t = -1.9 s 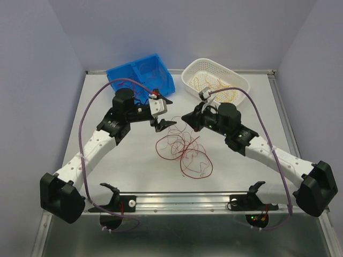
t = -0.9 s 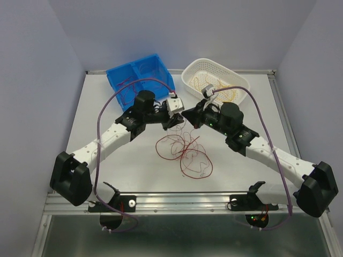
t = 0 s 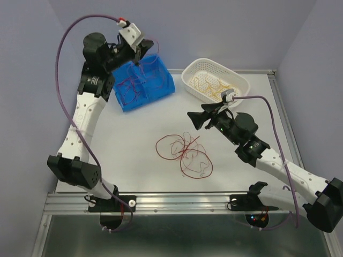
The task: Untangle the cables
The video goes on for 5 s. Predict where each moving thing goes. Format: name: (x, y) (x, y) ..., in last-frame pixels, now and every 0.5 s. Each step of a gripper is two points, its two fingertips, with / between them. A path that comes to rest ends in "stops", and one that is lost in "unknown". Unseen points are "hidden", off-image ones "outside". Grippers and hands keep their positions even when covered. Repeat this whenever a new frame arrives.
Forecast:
thin red wire: (147, 67) (155, 55) (156, 63) (155, 75) (155, 79) stops
thin red wire: (187, 154) (187, 154) (187, 154) (187, 154) (187, 154) (187, 154) (187, 154) (184, 150) (181, 135) (178, 131) (176, 127)
robot's left gripper: (153, 43)/(153, 43) (153, 18)/(153, 18) (152, 38)/(152, 38) (150, 55)/(150, 55) (143, 63)/(152, 68) (132, 53)/(147, 63) (146, 94)/(158, 107) (145, 95)/(157, 108) (153, 101)/(162, 117) (157, 103)/(164, 120) (165, 114)/(166, 114)
robot's right gripper: (188, 111)/(201, 104) (189, 113)/(203, 107) (192, 113)/(206, 107) (193, 114)/(206, 109) (191, 115)/(206, 110) (185, 129)/(195, 126) (183, 142)/(194, 140) (186, 151)/(186, 151) (179, 124)/(179, 124) (176, 115)/(176, 115) (175, 116)/(175, 116)

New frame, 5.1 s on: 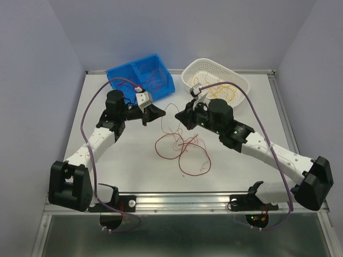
thick red cable: (182, 154) (178, 150) (170, 149) (169, 148) stops
thin red wire: (175, 127) (164, 114) (154, 93) (147, 86) (140, 79) (134, 75) (131, 80) (128, 86) stops
thin pink wire: (191, 148) (185, 142) (170, 131) (164, 132) (157, 133) (152, 134) (152, 134) (152, 134) (152, 134) (152, 134) (157, 128)
robot's left gripper: (166, 113)/(166, 113) (155, 93)/(155, 93) (139, 68)/(139, 68) (120, 34)/(120, 34) (128, 50)/(128, 50) (114, 61)/(114, 61) (114, 55)/(114, 55) (109, 66)/(120, 71) (140, 98)/(149, 109) (144, 108)/(146, 121) (148, 123)/(148, 123)
robot's right gripper: (174, 116)/(174, 116) (167, 136)/(177, 123) (163, 140)/(168, 132) (170, 145)/(175, 137) (166, 143)/(174, 133) (171, 140)/(180, 129) (173, 139)/(183, 129) (171, 141)/(181, 132) (168, 137)/(179, 129) (172, 137)/(183, 129) (172, 137)/(183, 129)

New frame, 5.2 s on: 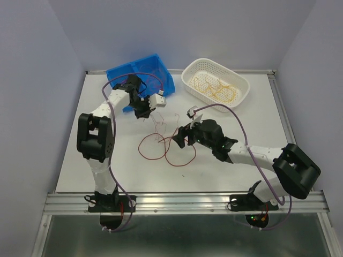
thick red cable: (167, 148) (162, 142) stops
thin pink wire: (160, 125) (160, 108) (156, 96) (140, 83) (135, 80) (128, 80) (126, 83) (129, 86) (131, 89) stops
robot's left gripper: (149, 118)/(149, 118) (141, 91)/(141, 91) (138, 94)/(138, 94) (119, 77)/(119, 77) (116, 77)/(116, 77) (102, 78)/(102, 78) (102, 77)/(102, 77) (113, 80)/(113, 80) (120, 84)/(120, 84) (124, 85)/(124, 85) (123, 84)/(130, 91)
robot's right gripper: (172, 137)/(183, 129) (174, 133)/(186, 127) (169, 138)/(180, 131) (175, 139)/(186, 133) (178, 136)/(190, 131) (178, 137)/(190, 132) (177, 138)/(189, 132) (177, 136)/(188, 131) (177, 137)/(188, 131) stops

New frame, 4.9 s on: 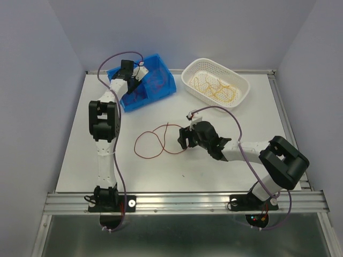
thick red cable: (161, 141) (161, 141) (161, 141) (161, 141) (160, 141) (158, 140) (153, 135) (150, 134) (149, 135) (148, 130) (149, 127)
robot's left gripper: (123, 85)/(129, 91) (118, 68)/(127, 76) (138, 99)/(148, 114) (137, 109)/(148, 123) (122, 103)/(136, 115) (127, 103)/(140, 117) (135, 106)/(145, 122) (141, 112)/(146, 124) (144, 116)/(144, 116) (142, 106)/(142, 106) (144, 99)/(144, 99)
robot's right gripper: (178, 139)/(189, 134) (177, 140)/(189, 134) (177, 139)/(189, 133) (167, 157)/(174, 147) (165, 151)/(167, 148) (162, 144)/(162, 144) (155, 127)/(155, 127) (152, 131)/(152, 131) (150, 128)/(150, 127) (140, 133)/(146, 118) (137, 143)/(139, 129)

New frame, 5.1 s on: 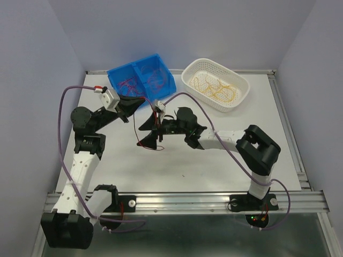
thick red cable: (150, 126) (151, 125) (151, 125) (151, 124) (153, 128) (153, 123) (152, 116) (155, 109) (161, 102) (162, 100) (163, 103)
robot's left gripper: (144, 97)/(144, 97) (145, 98)/(145, 98) (148, 98)/(148, 98) (138, 92)/(138, 92) (137, 102)/(137, 102) (129, 106)/(129, 106) (119, 92)/(119, 92) (135, 92)/(135, 92) (159, 97)/(159, 97) (152, 95)/(155, 99) (129, 84)/(140, 93)
robot's right gripper: (137, 144)/(138, 130) (143, 145)/(144, 129) (140, 147)/(141, 139) (142, 140)/(142, 140) (149, 141)/(149, 141) (148, 128)/(148, 128) (150, 126)/(150, 126) (153, 120)/(153, 120) (150, 102)/(150, 102) (154, 92)/(154, 92) (166, 96)/(166, 96)

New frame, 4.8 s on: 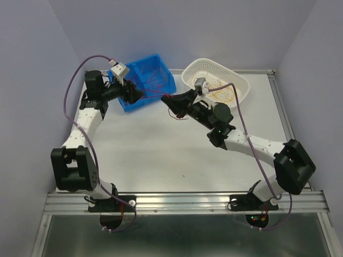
robot's left gripper: (135, 86)/(144, 93) (128, 85)/(139, 95) (137, 89)/(147, 106) (152, 87)/(158, 107) (151, 88)/(159, 107) (146, 86)/(156, 106) (152, 84)/(159, 104) (158, 92)/(162, 113) (162, 98)/(163, 118) (165, 100)/(166, 117) (166, 109)/(166, 110)
robot's right gripper: (162, 96)/(162, 96) (165, 99)/(165, 99) (157, 101)/(157, 101) (153, 102)/(153, 102) (154, 100)/(154, 100) (154, 100)/(154, 100) (154, 102)/(154, 102) (152, 104)/(152, 104) (150, 107)/(150, 107) (148, 107)/(148, 107) (149, 102)/(149, 102)

